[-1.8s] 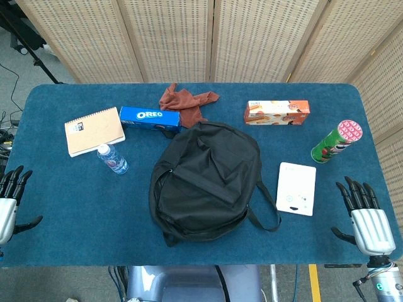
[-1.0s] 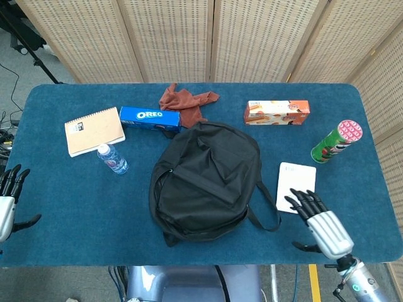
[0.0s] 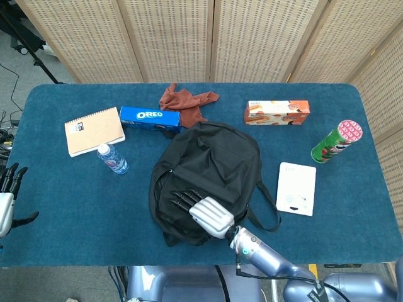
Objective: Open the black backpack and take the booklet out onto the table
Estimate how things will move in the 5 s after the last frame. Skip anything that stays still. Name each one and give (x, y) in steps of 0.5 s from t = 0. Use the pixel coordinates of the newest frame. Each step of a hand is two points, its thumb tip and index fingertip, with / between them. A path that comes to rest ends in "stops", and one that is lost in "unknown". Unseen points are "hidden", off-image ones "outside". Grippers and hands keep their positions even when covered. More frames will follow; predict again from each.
left robot hand: (38, 213)/(27, 167) (37, 212)/(25, 167) (35, 211)/(23, 167) (36, 212)/(25, 168) (44, 214)/(36, 169) (74, 212)/(77, 168) (114, 215)/(125, 172) (147, 223)/(157, 186) (173, 221)/(182, 187) (193, 218)/(201, 183) (205, 212)/(212, 178)
right robot hand: (193, 240)/(170, 201) (167, 235)/(143, 193) (165, 213)/(153, 185) (176, 209)/(172, 191) (187, 195)/(185, 181) (193, 178)/(188, 162) (194, 172)/(188, 155) (197, 169)/(191, 152) (198, 169)/(192, 152) stops

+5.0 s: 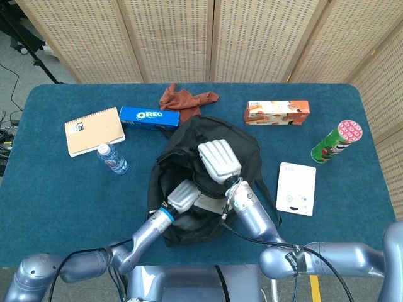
white and yellow booklet: hidden hidden hidden hidden hidden (198, 192) (170, 200) (120, 197) (84, 194) (86, 177) (90, 174)
left robot hand: (205, 212)/(212, 178) (212, 208)/(216, 174) (217, 203)/(219, 171) (213, 191)/(212, 170) (199, 193)/(205, 180) (184, 192)/(192, 183) (151, 184)/(159, 177) (97, 184)/(107, 182) (66, 183)/(74, 178) (74, 172)/(70, 143) (70, 166)/(59, 127)
right robot hand: (198, 167)/(191, 149) (196, 165)/(189, 148) (199, 165)/(193, 147) (203, 163)/(198, 145) (223, 160)/(219, 143) (234, 165)/(231, 148) (229, 180)/(225, 163) (224, 186)/(220, 170) (221, 189)/(217, 173) (218, 194)/(213, 173) (230, 196)/(219, 168)

